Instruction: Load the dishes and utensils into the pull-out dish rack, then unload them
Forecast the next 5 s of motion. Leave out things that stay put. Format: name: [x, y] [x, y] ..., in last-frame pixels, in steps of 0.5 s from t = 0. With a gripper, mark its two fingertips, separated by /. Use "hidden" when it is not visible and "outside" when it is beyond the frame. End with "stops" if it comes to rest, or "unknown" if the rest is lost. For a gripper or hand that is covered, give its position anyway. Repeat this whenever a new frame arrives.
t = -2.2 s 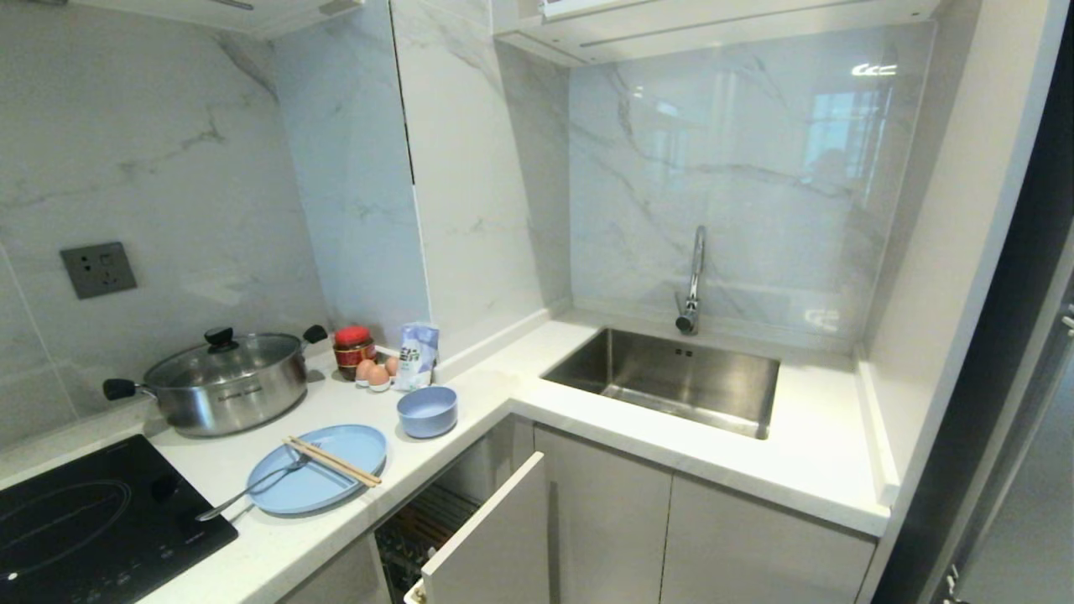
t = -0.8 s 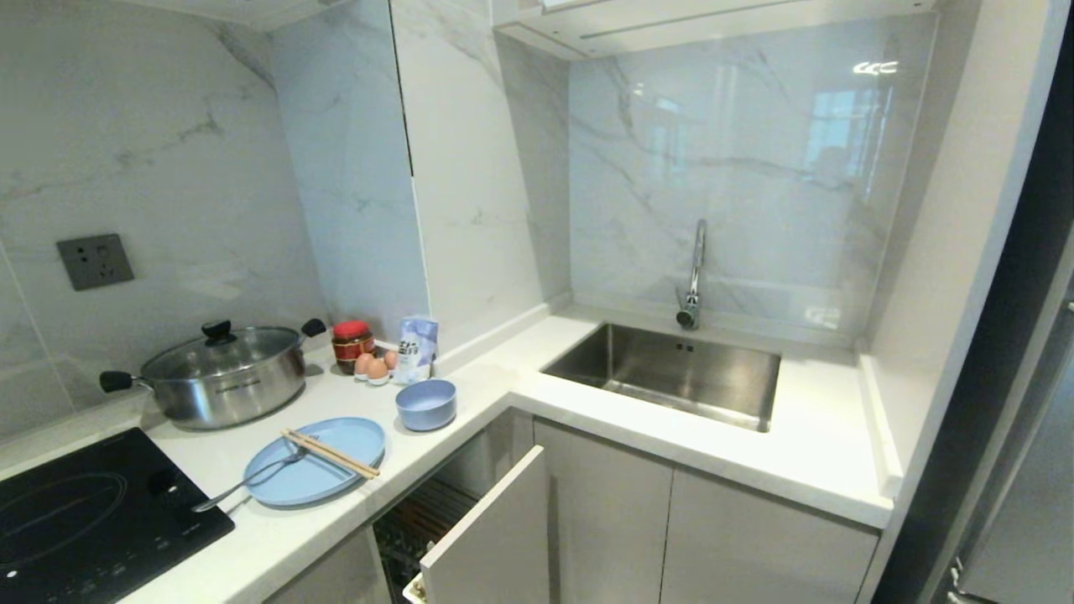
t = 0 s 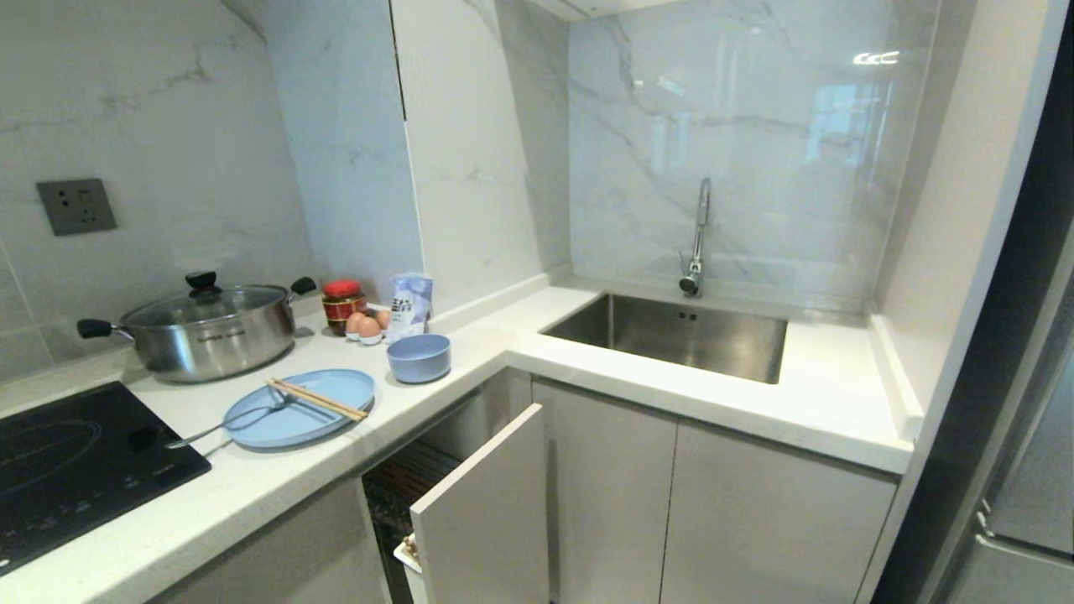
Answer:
pair of wooden chopsticks: [317, 398] [314, 382] [310, 366] [307, 354] stops
robot's left gripper: outside outside outside outside outside [28, 115]/[30, 114] [355, 249]/[357, 248] [427, 333]/[428, 333] [448, 378]/[449, 378] [464, 406]/[465, 406] [480, 426]/[481, 426]

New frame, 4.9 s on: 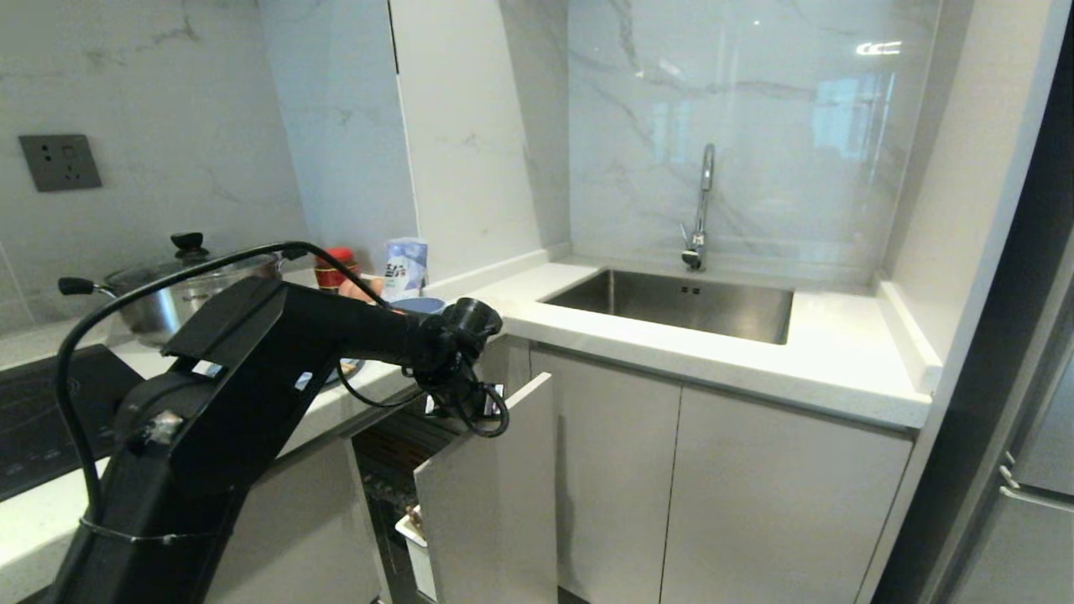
pull-out dish rack drawer: [465, 495] [481, 500] [492, 505] [505, 509] stops
robot's left gripper: [477, 423]/[478, 423] [502, 439]/[503, 439] [528, 456]/[529, 456] [554, 476]/[556, 476] [576, 494]/[577, 494] [578, 496]/[579, 496] [536, 438]/[537, 437] [479, 330]/[480, 330] [208, 138]/[210, 137] outside outside

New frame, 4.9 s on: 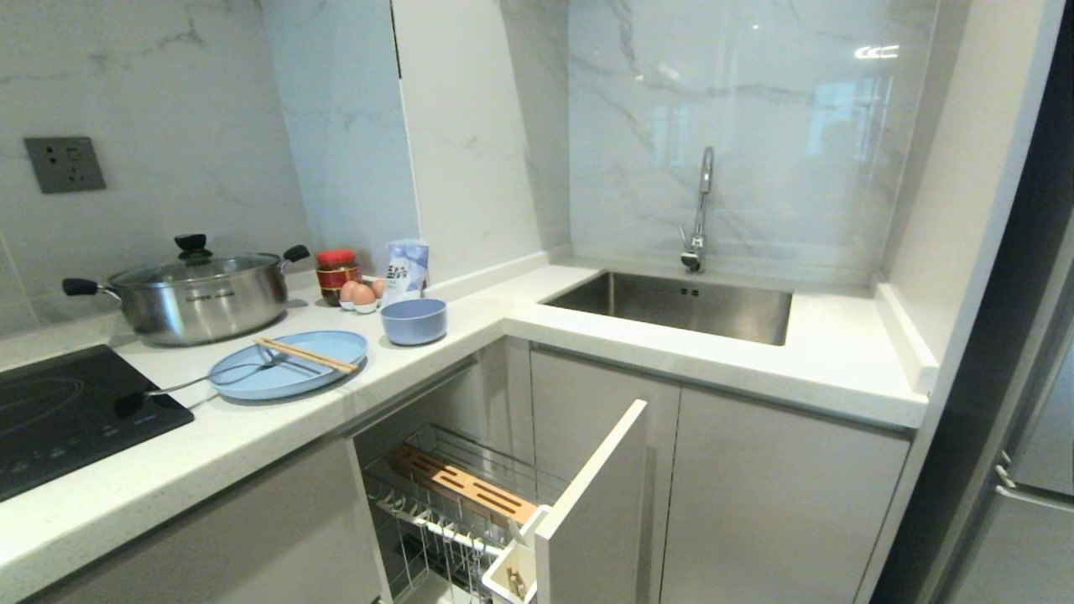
pull-out dish rack drawer: [513, 512] [513, 512] [513, 512] [513, 512] [513, 508] [510, 499] [506, 487] [501, 476] [497, 470] [493, 465] [491, 463]
pair of wooden chopsticks: [307, 354] [307, 354] [307, 354] [307, 354] [295, 347] [266, 331] [225, 319] [174, 307] [96, 301] [23, 296] [15, 314]

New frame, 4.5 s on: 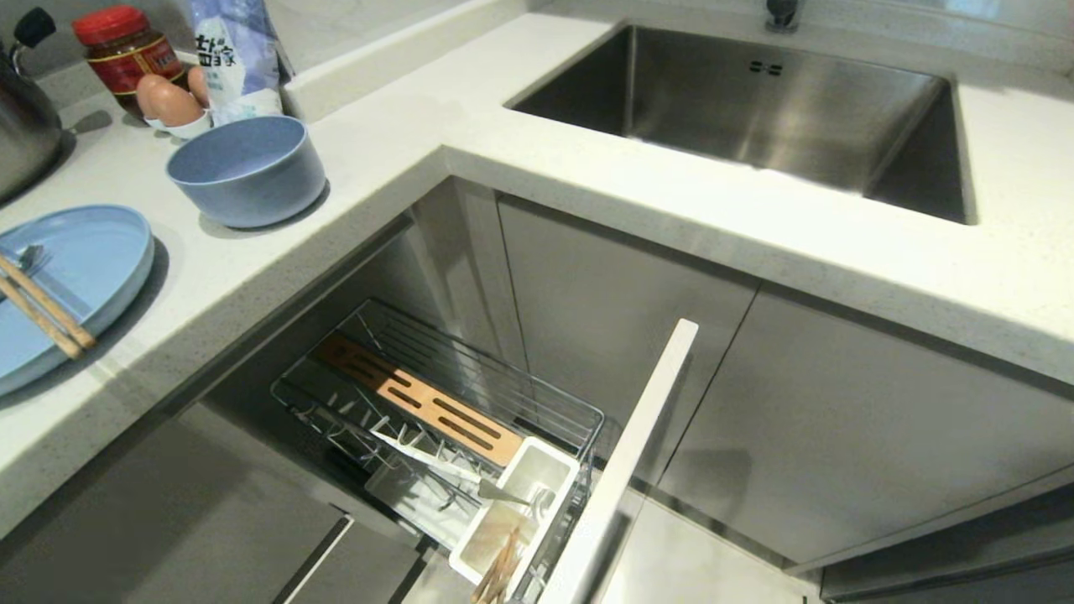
pair of wooden chopsticks: [24, 295] [16, 313] [8, 331] [2, 346] [2, 346] [2, 346] [2, 346] [2, 346] [3, 334] [2, 343] [2, 346]
robot's left gripper: outside outside outside outside outside outside outside outside outside/[5, 228] outside/[23, 250] outside/[30, 257]

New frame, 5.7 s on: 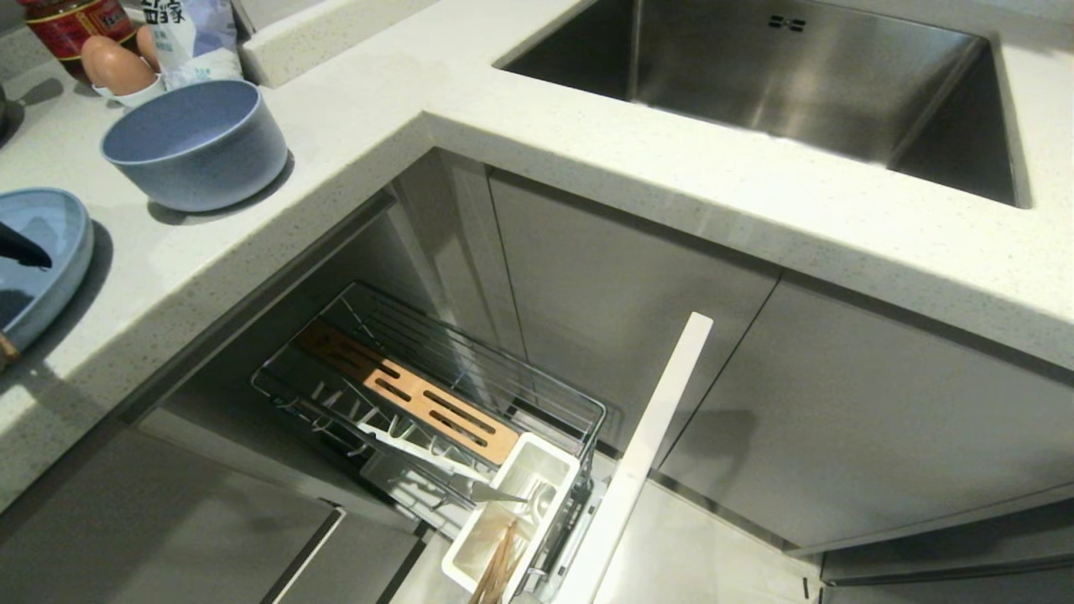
pair of wooden chopsticks: [2, 346] [2, 342] hidden hidden hidden hidden [228, 416] [310, 499] [372, 534] [390, 568] [412, 581]
robot's left gripper: outside/[43, 266] outside/[2, 294] outside outside outside [169, 247]/[165, 237] [265, 466]/[271, 463] [343, 538]/[351, 538] [380, 566]/[389, 567] outside outside

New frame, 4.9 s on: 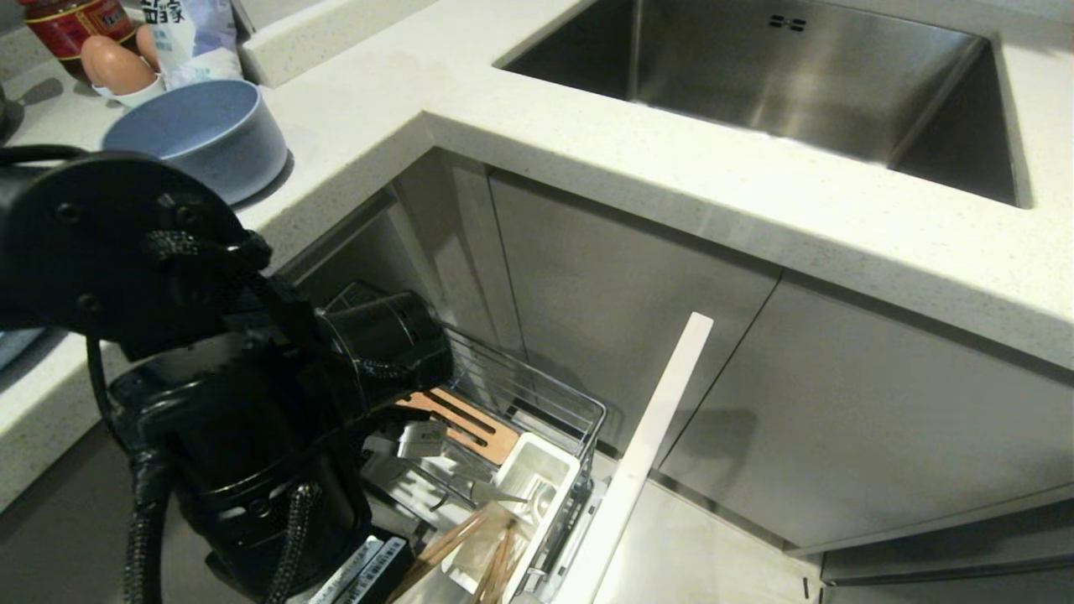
pair of wooden chopsticks: [408, 579] [423, 586] [435, 589] [441, 586] [455, 581] [463, 577] [465, 570] [467, 555] [469, 540] [470, 530] [470, 528]
robot's left gripper: outside outside outside outside outside outside [441, 601]/outside [438, 592]/outside [420, 571]/outside [400, 544]/outside [375, 522]/[417, 562]

